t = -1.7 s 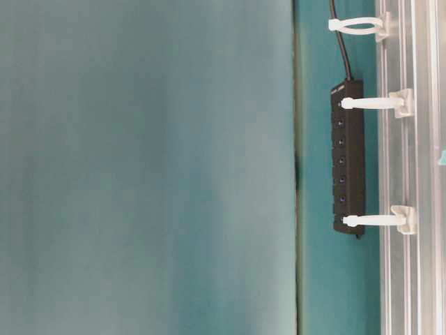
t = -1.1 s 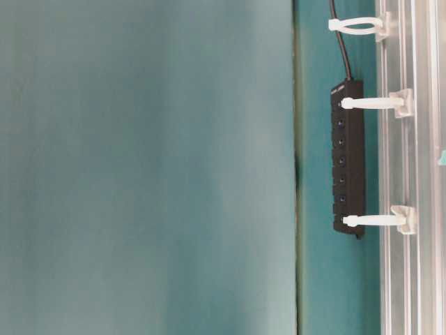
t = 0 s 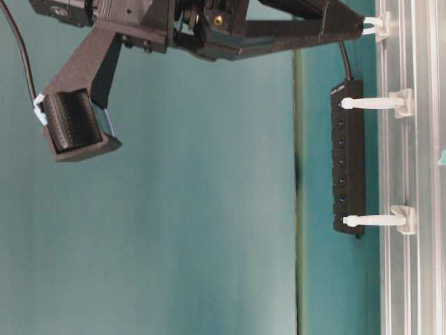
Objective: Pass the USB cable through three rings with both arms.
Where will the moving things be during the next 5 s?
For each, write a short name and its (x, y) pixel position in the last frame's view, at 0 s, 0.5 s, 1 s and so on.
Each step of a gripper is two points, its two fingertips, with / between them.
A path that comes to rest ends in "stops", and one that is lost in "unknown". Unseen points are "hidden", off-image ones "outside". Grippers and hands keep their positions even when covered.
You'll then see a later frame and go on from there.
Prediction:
right gripper: (363, 27)/(360, 27) (398, 33)/(385, 44) (432, 39)/(411, 61) (445, 46)/(427, 69) (445, 52)/(438, 70) (445, 53)/(445, 69) (445, 44)/(445, 64) (445, 46)/(445, 60) (445, 48)/(445, 56) (445, 41)/(445, 46) (417, 24)/(416, 27)

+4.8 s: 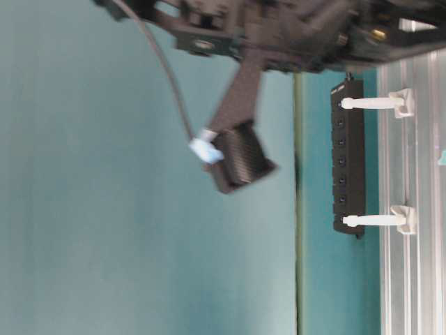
black USB cable: hidden hidden (290, 14) (316, 12) (343, 11) (359, 22) (356, 36) (354, 38) (352, 38) (349, 39) (347, 39)
right gripper: (445, 29)/(445, 33) (370, 15)/(367, 17) (296, 0)/(289, 0) (324, 0)/(317, 0) (353, 0)/(346, 0) (371, 0)/(364, 0) (372, 0)/(365, 0) (373, 0)/(366, 1) (372, 0)/(365, 1) (370, 4)/(364, 6) (368, 7)/(363, 10)
left gripper: outside outside outside outside outside (145, 300)/(138, 297) (168, 258)/(161, 255) (217, 170)/(211, 166) (290, 96)/(284, 94) (334, 65)/(323, 64) (360, 44)/(346, 46)

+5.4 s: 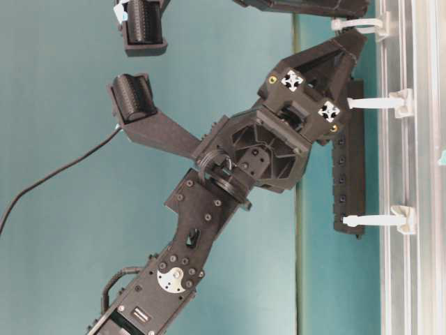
black USB cable: (347, 39) (347, 41) (347, 45) (345, 55) (333, 64) (313, 70) (312, 70) (317, 70) (327, 67) (337, 64) (345, 57)
right gripper: (368, 8)/(362, 11) (368, 8)/(362, 11) (366, 8)/(358, 11) (354, 7)/(336, 9) (345, 16)/(317, 22) (337, 48)/(307, 58) (329, 83)/(308, 86) (327, 86)/(318, 87) (341, 66)/(333, 67) (354, 47)/(348, 48) (366, 30)/(360, 32)
left gripper: (362, 33)/(347, 39) (363, 40)/(350, 41) (360, 47)/(351, 47) (356, 72)/(348, 71) (337, 92)/(330, 90) (307, 100)/(301, 97) (305, 101)/(299, 99) (308, 109)/(301, 107) (308, 128)/(302, 127) (309, 147)/(303, 146) (312, 171)/(300, 171)

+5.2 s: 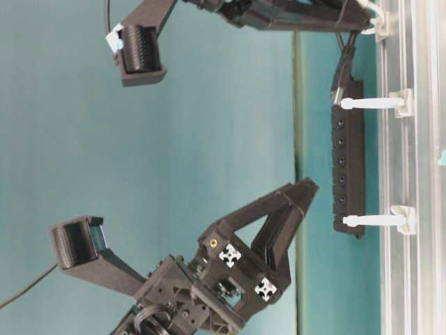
black USB cable: (348, 53) (356, 39) (361, 39) (377, 40) (395, 51) (390, 68) (383, 76) (373, 89) (371, 93) stops
aluminium rail with three white rings: (413, 143) (415, 133) stops
right gripper: (371, 22)/(365, 24) (380, 0)/(374, 2) (383, 0)/(377, 0) (393, 1)/(386, 1) (409, 9)/(402, 12) (405, 33)/(399, 36) (400, 50)/(394, 52) (391, 73)/(385, 76) (390, 76)/(384, 78) stops
left gripper: (314, 182)/(298, 184) (315, 187)/(298, 189) (315, 186)/(298, 189) (315, 187)/(299, 190) (317, 189)/(300, 192) (317, 190)/(300, 193) (322, 186)/(303, 188) (350, 168)/(322, 171) (371, 144)/(346, 148) (383, 122)/(368, 124) (381, 123)/(368, 124)

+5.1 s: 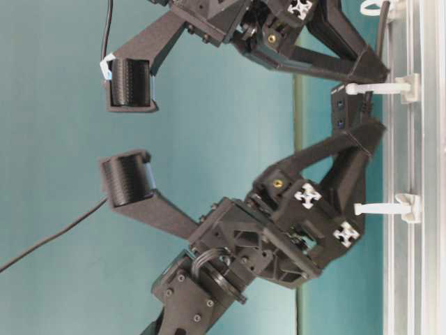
black USB cable: (369, 94) (357, 96) (355, 99) (351, 100) (351, 102) (350, 107) (350, 108) (368, 104) (383, 110) (387, 117) (389, 124)
right gripper: (389, 74)/(380, 77) (417, 39)/(369, 54) (361, 114)/(322, 116) (359, 135)/(323, 137) (355, 146)/(335, 148) (360, 146)/(349, 149) (363, 147)/(353, 150) (386, 136)/(379, 139) (407, 139)/(400, 142) (411, 153)/(404, 156) (413, 169)/(406, 171)
left gripper: (381, 123)/(368, 124) (360, 143)/(350, 142) (350, 146)/(340, 144) (338, 147)/(329, 145) (333, 152)/(324, 150) (339, 163)/(325, 158) (340, 168)/(325, 160) (321, 196)/(300, 195) (289, 273)/(270, 261) (295, 295)/(277, 279) (314, 296)/(292, 282)

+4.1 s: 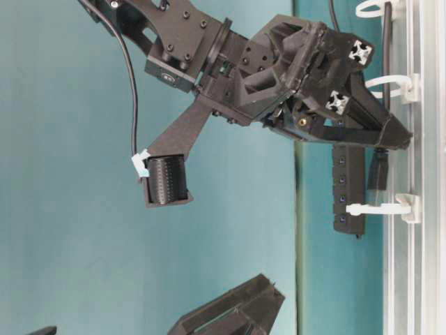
black USB cable: (386, 112) (388, 119) (389, 126) (391, 132) (390, 135) (390, 135) (390, 135) (391, 138) (393, 146) (386, 163) (386, 176)
right gripper: (410, 141)/(403, 144) (412, 156)/(405, 159) (413, 172)/(406, 175) (414, 187)/(407, 190) (411, 194)/(404, 196) (410, 196)/(403, 198) (410, 196)/(403, 198) (416, 196)/(397, 194) (419, 188)/(380, 182) (368, 143)/(334, 139) (318, 89)/(290, 88)
left gripper: (281, 293)/(264, 276) (299, 295)/(280, 280) (318, 297)/(296, 283) (336, 299)/(312, 286) (380, 271)/(349, 261) (404, 232)/(367, 230) (397, 221)/(378, 221) (402, 227)/(388, 227) (406, 243)/(393, 243) (379, 284)/(366, 283) (325, 315)/(315, 310)

